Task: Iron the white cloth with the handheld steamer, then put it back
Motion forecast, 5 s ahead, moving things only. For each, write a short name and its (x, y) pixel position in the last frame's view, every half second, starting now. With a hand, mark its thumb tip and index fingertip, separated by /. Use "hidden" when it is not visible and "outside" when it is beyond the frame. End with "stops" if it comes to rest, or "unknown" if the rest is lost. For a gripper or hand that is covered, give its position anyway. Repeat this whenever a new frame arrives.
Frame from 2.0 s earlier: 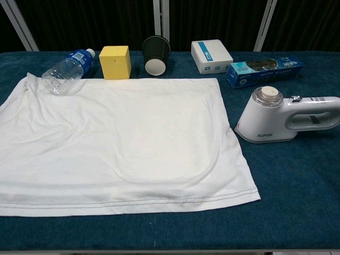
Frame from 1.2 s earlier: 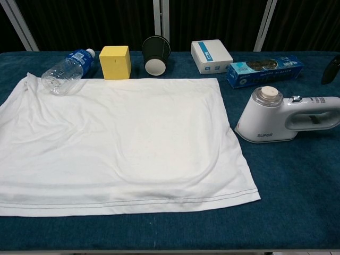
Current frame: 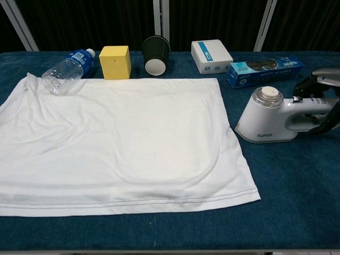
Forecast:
white handheld steamer: (286, 116) (288, 118) (291, 120) (297, 121) (299, 120) (301, 120) (291, 98) (261, 77) (234, 81) (203, 101) (188, 124)
left robot hand: outside outside outside outside outside outside outside (19, 117)/(48, 79) (71, 125)/(93, 113) (82, 138)/(100, 130) (85, 139)/(103, 131)
right robot hand: (308, 132)/(295, 101) (307, 140)/(297, 107) (312, 143)/(301, 111) (313, 142)/(307, 113) (306, 135)/(306, 110) (307, 137)/(311, 112) (299, 121)/(303, 87) (269, 101)/(269, 60) (240, 99)/(236, 63) (207, 117)/(201, 86) (195, 140)/(187, 106)

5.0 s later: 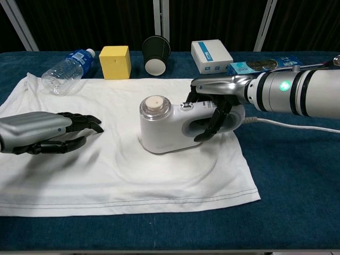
white handheld steamer: (188, 124) (192, 145) (208, 100) (222, 130) (237, 123) (237, 99) (242, 132) (275, 118) (302, 106) (291, 106) (291, 105)
left robot hand: (85, 139)/(103, 131) (83, 140)/(101, 131) (83, 139)/(101, 131) (83, 138)/(101, 131) (84, 137)/(101, 129) (84, 136)/(102, 128) (85, 135)/(103, 127) (81, 121)/(99, 113) (29, 74)/(52, 68) (8, 73)/(31, 67) outside
right robot hand: (195, 140)/(187, 106) (203, 162)/(189, 124) (212, 117)/(209, 85) (231, 149)/(222, 113) (247, 143)/(239, 103) (241, 116)/(238, 83) (252, 149)/(242, 113) (288, 142)/(282, 100) (310, 126)/(312, 93) (317, 124)/(296, 79) (324, 116)/(301, 64)

